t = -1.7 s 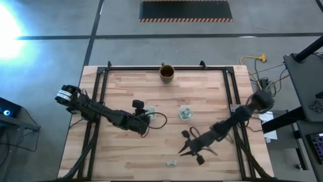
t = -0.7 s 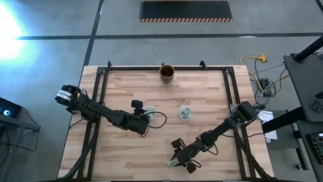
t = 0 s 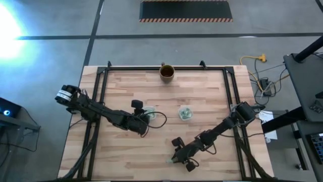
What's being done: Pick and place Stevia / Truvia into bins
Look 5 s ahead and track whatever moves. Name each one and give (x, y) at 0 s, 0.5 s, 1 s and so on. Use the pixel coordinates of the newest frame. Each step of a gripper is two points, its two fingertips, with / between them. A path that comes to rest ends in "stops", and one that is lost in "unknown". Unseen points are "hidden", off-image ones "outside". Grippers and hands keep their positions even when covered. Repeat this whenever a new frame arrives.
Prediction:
small green sweetener packet: (171, 161) (178, 143) (185, 125) (189, 114) (187, 111) stops
robot's left gripper: (146, 110)/(147, 113) (146, 110)/(147, 113) (146, 110)/(147, 113) (147, 110)/(147, 113) (147, 110)/(147, 113) (150, 109)/(150, 111) (143, 102)/(144, 105) (130, 102)/(131, 106) (120, 106)/(120, 110) (122, 113)/(122, 116) (127, 106)/(127, 109)
robot's right gripper: (174, 163)/(172, 160) (174, 159)/(173, 159) (184, 130)/(184, 130) (188, 114)/(188, 114) (187, 114)/(188, 111) (186, 113)/(187, 108) (195, 108)/(196, 103) (205, 115)/(204, 111) (204, 109)/(203, 105) stops

